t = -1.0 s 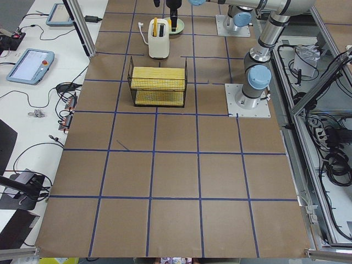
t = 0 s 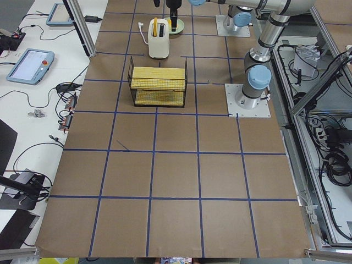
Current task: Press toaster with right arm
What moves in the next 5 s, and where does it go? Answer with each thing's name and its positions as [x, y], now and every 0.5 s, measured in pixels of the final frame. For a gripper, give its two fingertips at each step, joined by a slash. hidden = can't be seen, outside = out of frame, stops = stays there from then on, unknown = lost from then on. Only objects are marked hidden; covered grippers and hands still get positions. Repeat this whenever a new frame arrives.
left gripper: [156, 7]/[158, 7] [156, 7]/[158, 7] [156, 7]/[158, 7] [158, 8]/[160, 8] [159, 11]/[161, 11] [157, 17]/[159, 17] [158, 21]/[159, 21] [157, 23]/[159, 23] [157, 25]/[158, 25] [157, 20]/[158, 20] [156, 13]/[158, 13]

